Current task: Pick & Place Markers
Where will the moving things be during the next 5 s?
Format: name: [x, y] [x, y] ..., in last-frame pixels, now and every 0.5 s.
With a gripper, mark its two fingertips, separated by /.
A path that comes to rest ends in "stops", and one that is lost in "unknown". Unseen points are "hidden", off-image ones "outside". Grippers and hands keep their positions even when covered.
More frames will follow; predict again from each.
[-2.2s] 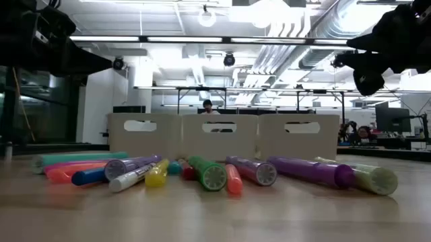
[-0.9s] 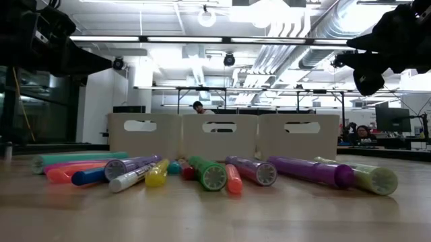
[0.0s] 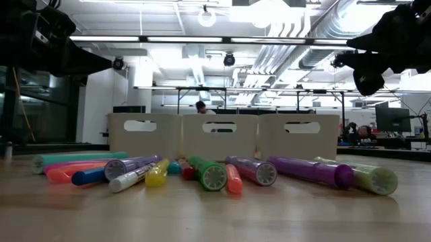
robot's right gripper: [347, 46]/[339, 56] [347, 46]/[339, 56] [347, 46]/[339, 56] [347, 46]/[339, 56] [347, 43]/[340, 57] [332, 55]/[333, 66] [307, 71]/[316, 81] [322, 78]/[333, 89] [334, 100]/[348, 110] [321, 99]/[339, 102] [325, 126]/[349, 128]

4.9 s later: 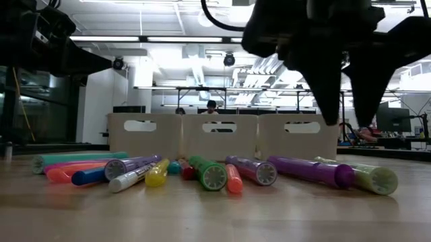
pale yellow highlighter: [359, 174] [359, 174] [360, 174] [377, 175] [378, 175] [371, 175] [371, 175] [366, 174] [351, 150] [306, 103] [293, 94]
robot's right gripper: [334, 126]/[358, 127] [326, 149]/[350, 149] [335, 167]/[360, 165] [349, 170]/[373, 167] [345, 179]/[371, 176] [343, 201]/[371, 198] [353, 216]/[369, 214] [356, 213]/[365, 212] [344, 167]/[352, 167] [279, 95]/[285, 97] [285, 94]/[289, 95]

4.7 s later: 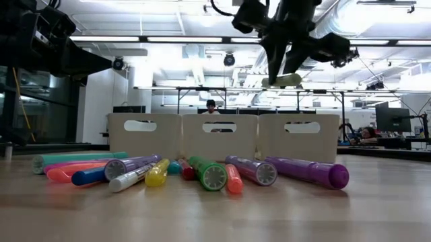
pale yellow highlighter: [282, 81] [301, 103] hidden hidden hidden hidden hidden hidden hidden hidden hidden
robot's right gripper: [275, 86]/[279, 87] [290, 108]/[294, 108] [289, 140]/[293, 141] [290, 141]/[295, 141] [288, 140]/[296, 142] [270, 115]/[289, 120] [267, 75]/[287, 85] [254, 74]/[280, 89] [248, 90]/[277, 96] [263, 142]/[296, 142] [268, 174]/[302, 173]

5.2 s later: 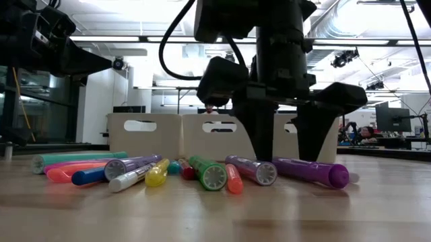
thick purple highlighter: [308, 171] [310, 171] [319, 171] [319, 171] [292, 137] [281, 101] [281, 63] [296, 83] [300, 115] [293, 129] [293, 131]
robot's right gripper: [269, 182]/[303, 183] [285, 188]/[307, 187] [294, 189]/[304, 189] [294, 189]/[301, 189] [268, 160]/[275, 161] [263, 80]/[268, 80] [273, 60]/[278, 61] [302, 85]/[307, 84] [279, 120]/[284, 121] [277, 131]/[282, 132] [277, 132]/[284, 133]

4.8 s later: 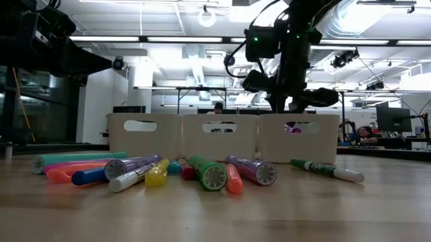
robot's right gripper: [278, 132]/[283, 133] [275, 132]/[286, 134] [269, 118]/[281, 121] [280, 99]/[293, 102] [300, 100]/[317, 103] [305, 148]/[327, 150] [309, 176]/[332, 175] [315, 189]/[335, 187] [317, 194]/[330, 193] [322, 193]/[325, 193] [321, 193]/[322, 193]

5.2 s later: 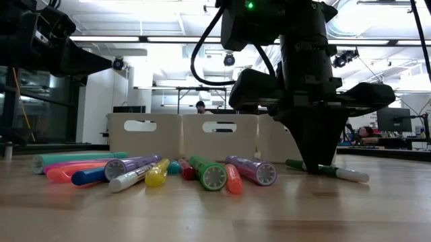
green and white dry-erase marker: [327, 171] [325, 170] [298, 146] [236, 94] [231, 96] [235, 108] [238, 114] hidden hidden hidden hidden
robot's right gripper: [321, 192]/[322, 192] [312, 175]/[313, 175] [288, 154]/[289, 154] [228, 97]/[228, 97] [222, 85]/[224, 86] [231, 113]/[233, 114] [234, 115]/[239, 116] [227, 109]/[236, 113] [228, 94]/[238, 99] [240, 86]/[253, 93] [226, 103]/[241, 109]

